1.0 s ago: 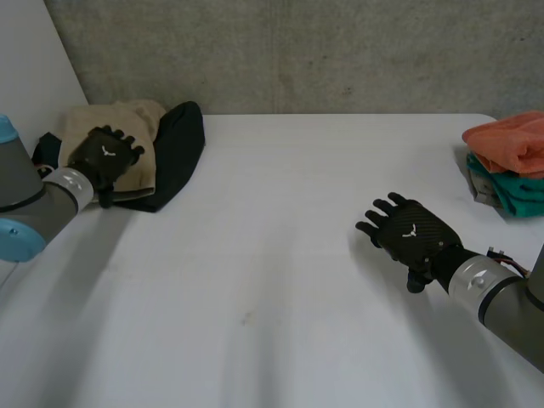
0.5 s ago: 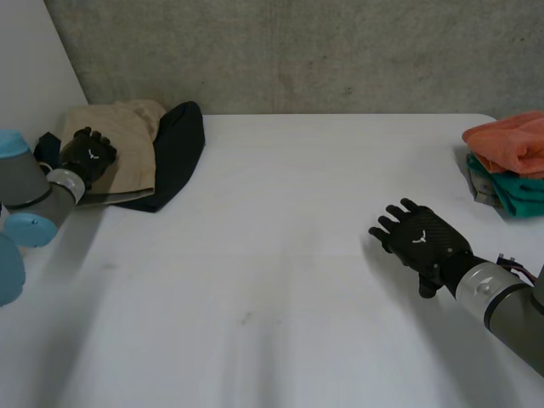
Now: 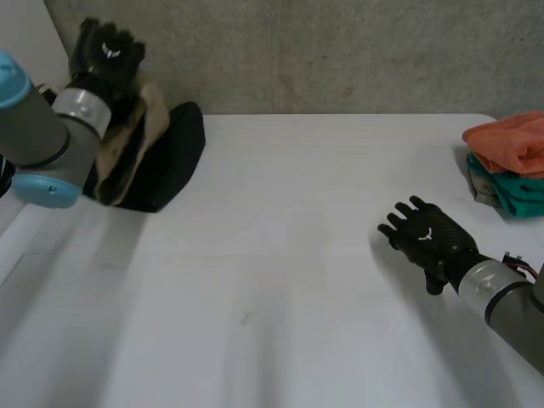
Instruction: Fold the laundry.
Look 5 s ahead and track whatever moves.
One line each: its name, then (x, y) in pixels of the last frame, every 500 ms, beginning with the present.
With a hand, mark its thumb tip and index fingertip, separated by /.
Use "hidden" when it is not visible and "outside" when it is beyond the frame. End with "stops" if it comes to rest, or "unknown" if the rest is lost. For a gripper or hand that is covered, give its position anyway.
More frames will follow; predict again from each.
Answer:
khaki shorts: (119, 138) (293, 218) (293, 223) (293, 223) (279, 183) (264, 159) (283, 216) (279, 249) (278, 248) (278, 243) (282, 239)
left robot hand: (128, 98)/(141, 51) (345, 268)/(362, 202) (211, 200)/(247, 120) (204, 230)/(228, 196) (201, 174)/(224, 134) outside (160, 112)/(174, 75) (167, 271)/(196, 209) (176, 387)/(215, 327) (181, 351)/(208, 300) (175, 317)/(200, 272)
right robot hand: (434, 292)/(380, 228) (469, 271)/(434, 200) (421, 285)/(414, 205) (370, 298)/(350, 237) (393, 219)/(376, 174) outside (425, 162)/(409, 118) (419, 291)/(380, 229) (400, 304)/(369, 261) (393, 298)/(368, 263) (402, 286)/(378, 256)

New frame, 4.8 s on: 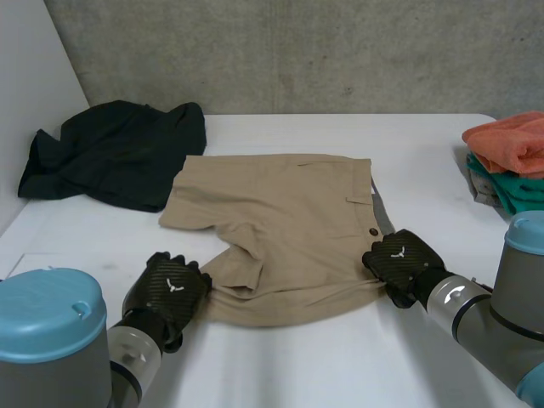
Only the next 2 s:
khaki shorts: (279, 240) (286, 238) (293, 236) (303, 208) (272, 87)
left robot hand: (181, 337)/(207, 283) (166, 288)/(188, 256) (151, 240)/(168, 229) (173, 160)/(181, 140) (134, 76)/(146, 53)
right robot hand: (393, 298)/(367, 263) (415, 269)/(394, 244) (437, 241)/(420, 224) (415, 170)/(400, 146) (420, 70)/(409, 41)

